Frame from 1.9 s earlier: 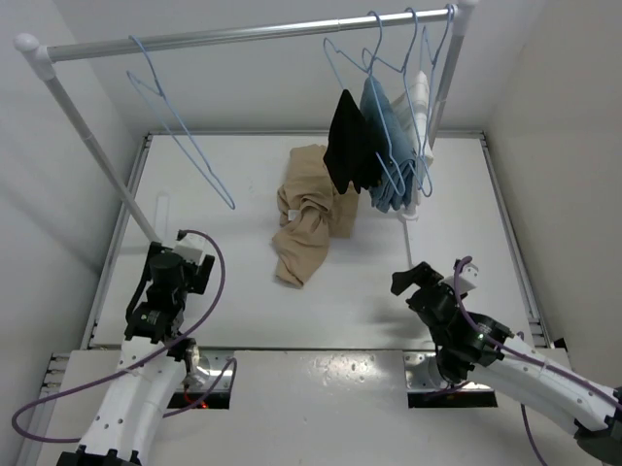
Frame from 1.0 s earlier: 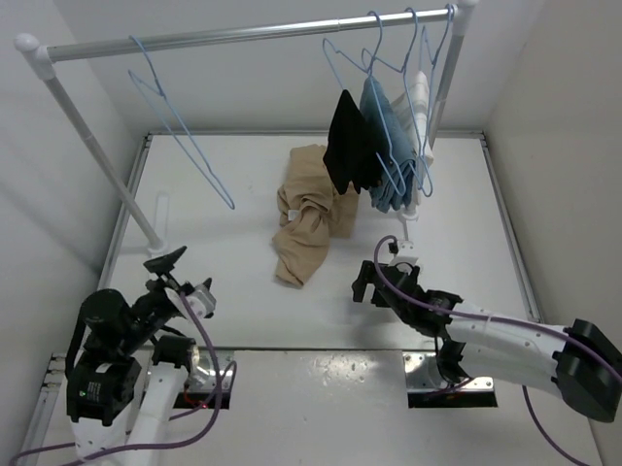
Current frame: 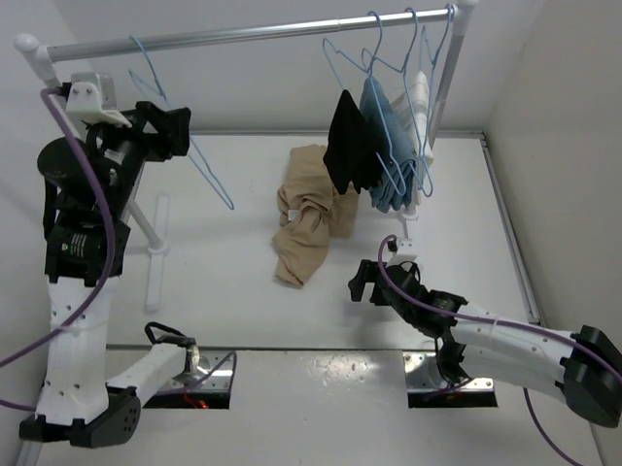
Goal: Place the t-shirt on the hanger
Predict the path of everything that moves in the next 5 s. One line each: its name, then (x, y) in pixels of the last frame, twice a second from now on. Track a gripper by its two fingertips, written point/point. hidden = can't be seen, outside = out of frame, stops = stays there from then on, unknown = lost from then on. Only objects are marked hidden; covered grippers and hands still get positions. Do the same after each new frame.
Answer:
light blue wire hanger: (178, 130) (171, 129) (163, 125) (177, 163) (204, 211) (213, 217) (213, 218) (253, 234) (297, 240) (324, 240) (336, 241)
robot's left gripper: (148, 108)/(187, 107) (184, 122)/(184, 122) (183, 122)/(183, 122) (202, 200)/(202, 200) (217, 225)/(217, 225) (227, 227)/(227, 227) (230, 227)/(230, 227) (236, 225)/(260, 251) (230, 204)/(251, 219) (261, 229)/(283, 246) (287, 259)/(290, 264)
robot's right gripper: (350, 283)/(382, 284) (350, 281)/(382, 282) (347, 286)/(379, 285) (325, 277)/(355, 269) (263, 241)/(289, 232) (226, 207)/(250, 209) (226, 204)/(233, 205) (257, 217)/(259, 217) (301, 216)/(303, 216) (337, 225)/(339, 224) (350, 223)/(352, 223)

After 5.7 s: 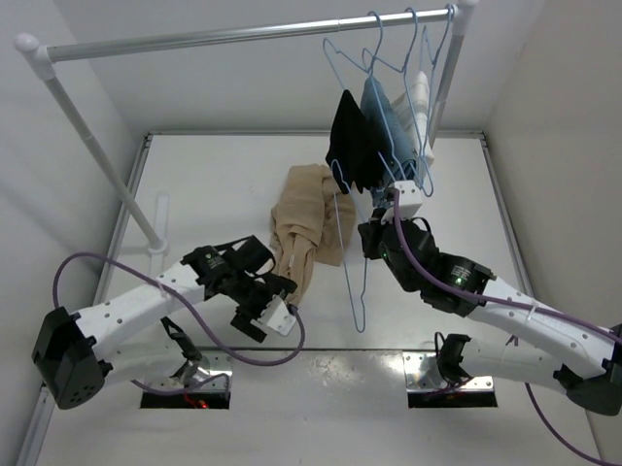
light blue wire hanger: (355, 243) (358, 247) (359, 250) (357, 255) (353, 270) (358, 279) (353, 291) (339, 302) (329, 282) (316, 263) (307, 258)
robot's left gripper: (284, 299)/(264, 330) (302, 228)/(306, 251) (290, 220)/(294, 238) (293, 230)/(293, 230) (288, 227)/(288, 227) (283, 243)/(283, 243) (288, 226)/(288, 226) (286, 226)/(286, 226) (292, 229)/(292, 229) (287, 229)/(287, 229) (284, 250)/(285, 255)
robot's right gripper: (361, 225)/(363, 224) (363, 229)/(365, 229) (365, 231)/(367, 230) (359, 236)/(361, 236) (350, 256)/(352, 255) (367, 261)/(369, 260) (346, 276)/(348, 275) (336, 275)/(337, 274) (326, 258)/(328, 257) (323, 234)/(325, 234) (309, 229)/(311, 229)

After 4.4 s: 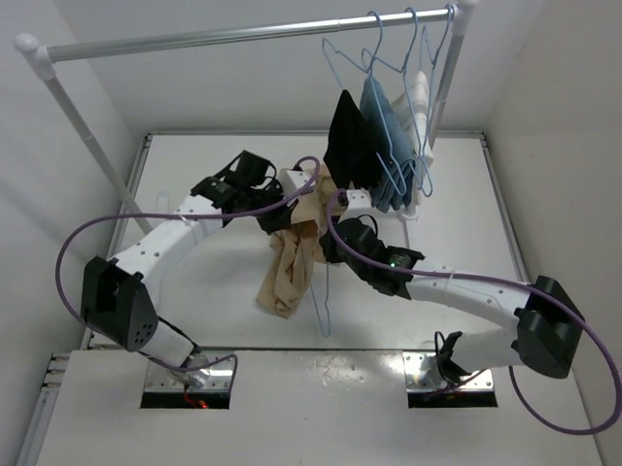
light blue wire hanger: (319, 266) (306, 253) (308, 267) (307, 267) (307, 266) (302, 267) (292, 253) (258, 249) (254, 249) stops
tan t-shirt: (305, 234) (303, 237) (301, 237) (301, 236) (300, 236) (297, 237) (291, 240) (281, 247) stops
robot's left gripper: (291, 226)/(291, 226) (285, 253)/(285, 253) (263, 223)/(267, 254) (275, 216)/(271, 247) (280, 238)/(275, 250) (283, 247)/(282, 249) (279, 246)/(278, 247) (259, 250)/(259, 251) (251, 250)/(251, 251) (246, 248)/(247, 249) (243, 245)/(243, 246)
robot's right gripper: (322, 238)/(324, 238) (312, 226)/(313, 226) (309, 251)/(311, 250) (304, 256)/(305, 255) (303, 253)/(304, 252) (295, 251)/(296, 249) (291, 245)/(309, 228) (302, 223)/(327, 214) (291, 262)/(308, 256) (285, 272)/(300, 269) (301, 282)/(302, 282)

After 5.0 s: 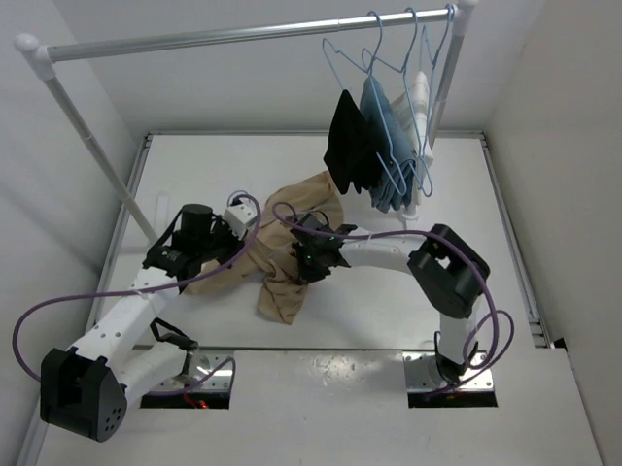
light blue wire hanger: (250, 249) (258, 258) (261, 257) (259, 259) (262, 265) (263, 265) (264, 265) (267, 268) (278, 261) (285, 261) (288, 266)
tan t-shirt: (277, 247) (287, 248) (292, 249) (292, 249) (290, 249) (290, 249) (290, 249) (292, 249) (296, 249) (304, 250) (309, 253)
robot's left gripper: (243, 245)/(243, 246) (244, 264)/(244, 265) (237, 256)/(238, 257) (240, 260)/(240, 260) (241, 276)/(241, 277) (242, 275)/(242, 275) (240, 272)/(240, 273) (238, 270)/(238, 271) (244, 257)/(244, 258) (268, 257)/(268, 258) (271, 263)/(271, 264)
robot's right gripper: (302, 282)/(302, 282) (340, 258)/(341, 258) (348, 255)/(349, 255) (347, 263)/(349, 262) (338, 251)/(356, 249) (325, 258)/(342, 258) (333, 271)/(334, 271) (359, 262)/(360, 262) (352, 253)/(353, 252) (331, 255)/(334, 253) (332, 269)/(346, 254)

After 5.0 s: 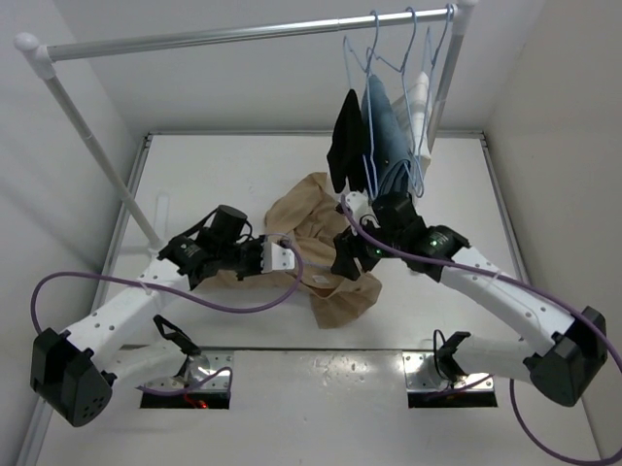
light blue wire hanger: (288, 266) (289, 266) (291, 265) (304, 260) (311, 253) (309, 218) (313, 149) (328, 116) (332, 94) (333, 105) (333, 110)
tan t-shirt: (309, 253) (311, 254) (311, 254) (313, 263) (317, 264) (315, 246) (314, 203) (328, 188) (327, 173) stops
robot's left gripper: (271, 263)/(271, 264) (275, 266)/(275, 267) (279, 266)/(279, 267) (270, 247)/(271, 249) (256, 229)/(261, 248) (241, 196)/(258, 230) (230, 166)/(258, 200) (233, 181)/(260, 214) (234, 186)/(260, 217) stops
robot's right gripper: (332, 269)/(346, 254) (330, 281)/(339, 264) (315, 271)/(318, 266) (326, 260)/(326, 259) (334, 260)/(334, 259) (317, 231)/(318, 230) (326, 141)/(328, 140) (341, 113)/(343, 113) (341, 92)/(343, 92) (339, 104)/(340, 104) (324, 111)/(371, 99)

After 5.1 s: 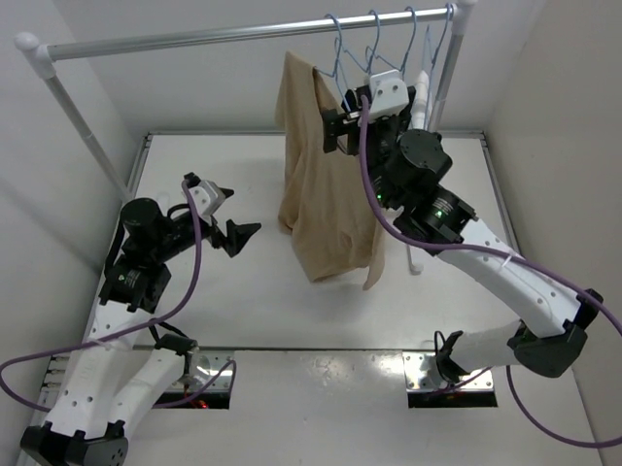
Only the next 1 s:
robot's left gripper: (234, 192)/(260, 223) (215, 212)/(247, 230) (198, 237)/(233, 244)
robot's right gripper: (327, 106)/(376, 92) (266, 198)/(285, 156) (313, 305)/(332, 283)

